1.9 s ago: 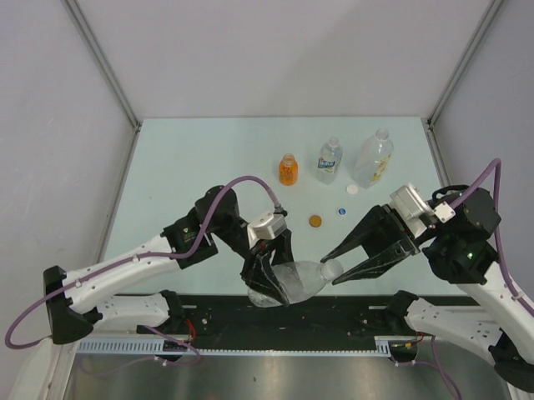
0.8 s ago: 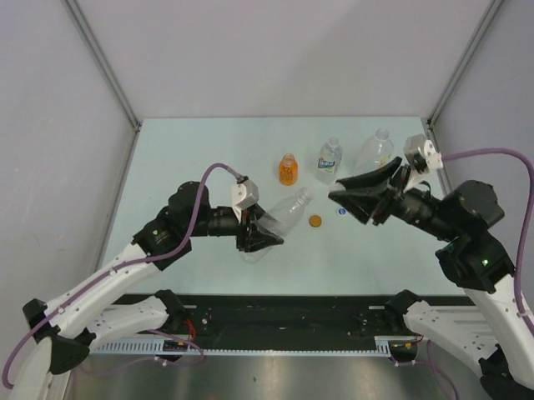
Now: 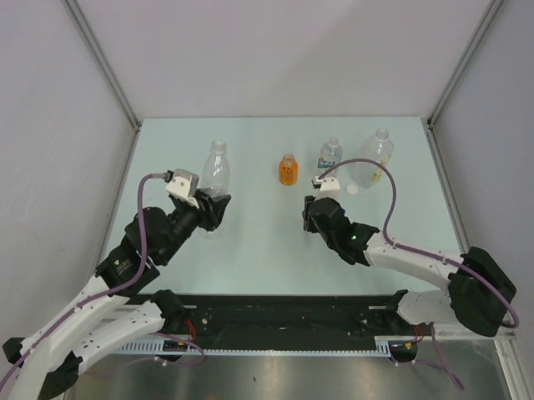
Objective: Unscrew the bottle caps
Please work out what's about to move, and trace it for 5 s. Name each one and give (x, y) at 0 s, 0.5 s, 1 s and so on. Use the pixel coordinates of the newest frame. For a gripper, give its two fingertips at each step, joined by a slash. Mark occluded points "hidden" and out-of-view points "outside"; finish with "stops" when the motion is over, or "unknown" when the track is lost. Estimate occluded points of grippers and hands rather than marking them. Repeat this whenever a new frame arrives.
clear plastic bottle with red label: (214, 191) (210, 195) (211, 197) (216, 198) (239, 206) (262, 214) (282, 221) stops
robot's left gripper: (216, 189)/(229, 194) (212, 194)/(225, 199) (213, 195)/(226, 200) (213, 196)/(227, 201) (248, 206)/(258, 215) (287, 221)/(290, 233) (290, 223)/(293, 236) (291, 227)/(294, 239) (291, 229)/(293, 241) (290, 230)/(292, 238) (290, 231)/(291, 237)
robot's right gripper: (305, 213)/(314, 212) (292, 225)/(300, 224) (285, 224)/(294, 223) (282, 225)/(298, 223) (298, 168)/(319, 168) (315, 189)/(331, 180) (291, 206)/(308, 195) (288, 207)/(304, 195) (288, 206)/(295, 200) (289, 207)/(299, 198) (295, 199)/(307, 189)

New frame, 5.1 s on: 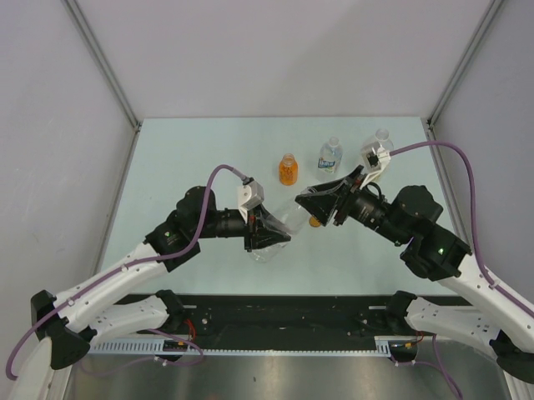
clear plastic bottle with red label: (282, 225) (283, 225) (300, 209) (307, 184) (297, 180) (296, 183) stops
robot's left gripper: (290, 231)/(291, 237) (287, 225)/(291, 245) (260, 199)/(276, 229) (218, 186)/(247, 205) (208, 192)/(238, 208) (214, 195)/(243, 211) (219, 196)/(247, 213) (220, 196)/(248, 213) (221, 196)/(249, 213) (224, 197)/(252, 213) (196, 190)/(224, 188)
robot's right gripper: (297, 197)/(307, 189) (299, 195)/(305, 189) (316, 179)/(325, 176) (308, 160)/(320, 158) (295, 157)/(306, 155) (296, 160)/(306, 158) (296, 163)/(306, 161) (292, 167)/(311, 164) (288, 166)/(310, 163) (300, 169)/(325, 164) (367, 189)/(396, 189)

